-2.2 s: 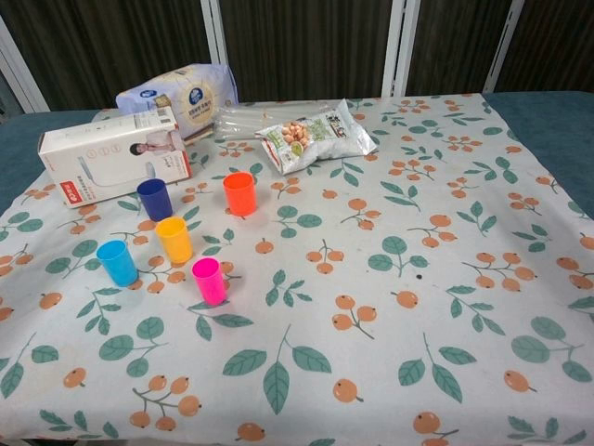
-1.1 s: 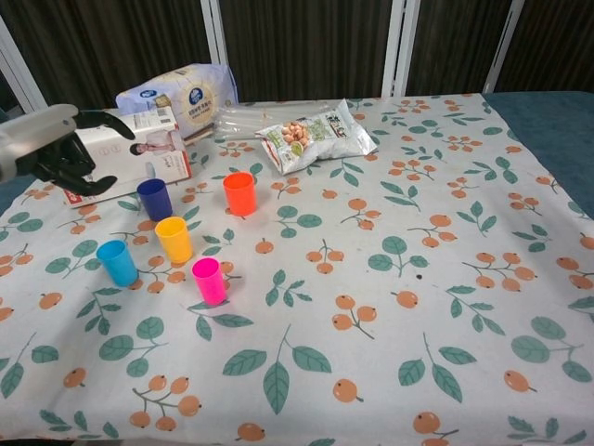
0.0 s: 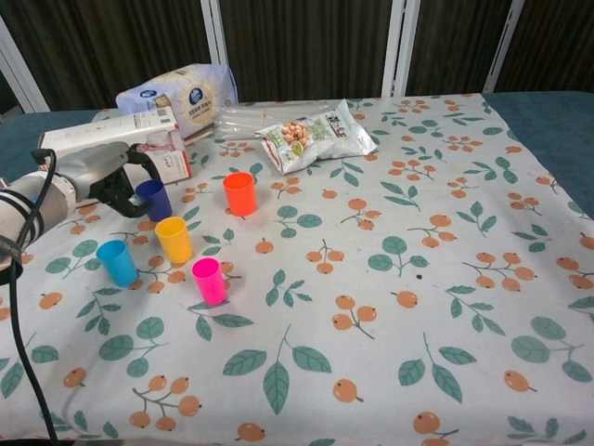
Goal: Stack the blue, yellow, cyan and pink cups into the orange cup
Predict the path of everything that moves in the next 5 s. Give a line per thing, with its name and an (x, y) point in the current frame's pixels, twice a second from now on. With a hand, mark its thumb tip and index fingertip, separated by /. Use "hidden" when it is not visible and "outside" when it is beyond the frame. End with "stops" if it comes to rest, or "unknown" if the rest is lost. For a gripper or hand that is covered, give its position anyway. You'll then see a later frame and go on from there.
dark blue cup: (154, 200) (168, 174) (210, 145) (229, 162) (236, 185) (239, 192) stops
yellow cup: (175, 240) (175, 240) (175, 240) (175, 240) (175, 240) (175, 240) (175, 240) (175, 240) (178, 234) (189, 171) (213, 144)
five-fingered robot hand: (150, 204)/(158, 180) (164, 178)/(171, 152) (206, 149)/(212, 122) (227, 167)/(233, 141) (226, 180)/(235, 133) (219, 198)/(235, 148) (195, 220)/(212, 180) (167, 243)/(184, 214) (171, 239)/(184, 211) (183, 176)/(190, 148) (210, 147)/(212, 121)

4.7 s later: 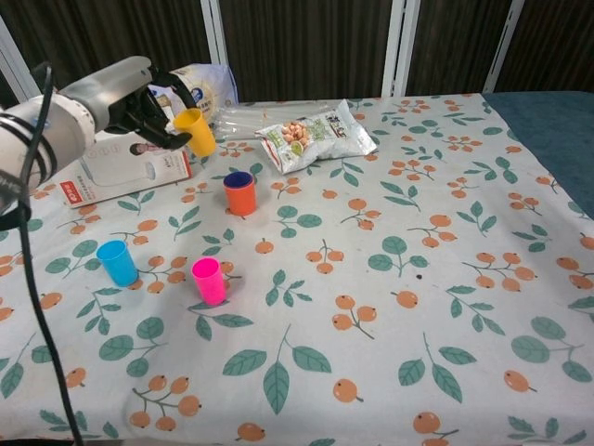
yellow cup: (195, 132) (226, 152) (235, 171) (239, 191) stops
cyan cup: (117, 263) (117, 263) (117, 263) (117, 263) (117, 263) (117, 263) (117, 263) (116, 261) (147, 195) (194, 151) (225, 155)
five-fingered robot hand: (190, 136)/(194, 108) (223, 155)/(225, 130) (231, 171)/(234, 139) (213, 186)/(223, 123) (137, 221)/(165, 151) (114, 259)/(138, 203) (109, 277)/(127, 239) (115, 272)/(128, 245) (147, 203)/(156, 179) (196, 158)/(201, 135) (229, 161)/(232, 138)

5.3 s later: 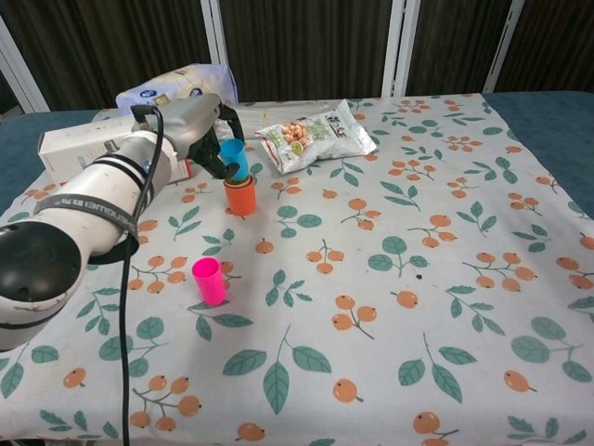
cyan cup: (233, 160) (238, 185) (239, 190) stops
pink cup: (210, 281) (210, 281) (210, 281) (210, 281) (210, 281) (210, 281) (214, 284) (212, 253) (209, 199) (213, 154) (235, 157)
five-fingered robot hand: (237, 166)/(241, 142) (240, 177)/(247, 121) (208, 197)/(225, 149) (176, 261)/(200, 209) (182, 289)/(205, 238) (195, 296)/(212, 256) (206, 294)/(216, 262) (204, 262)/(213, 232) (204, 203)/(210, 178) (210, 152)/(212, 132) (232, 155)/(233, 136)

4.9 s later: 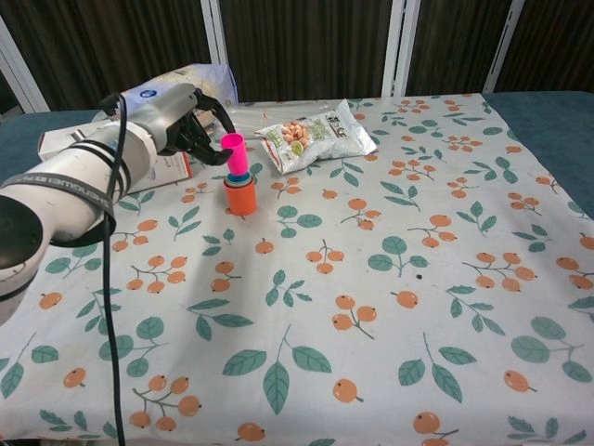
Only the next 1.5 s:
pink cup: (235, 154) (237, 169) (239, 189) (239, 189)
five-fingered robot hand: (231, 152)/(232, 133) (234, 165)/(234, 138) (196, 177)/(201, 114) (46, 209)/(76, 135)

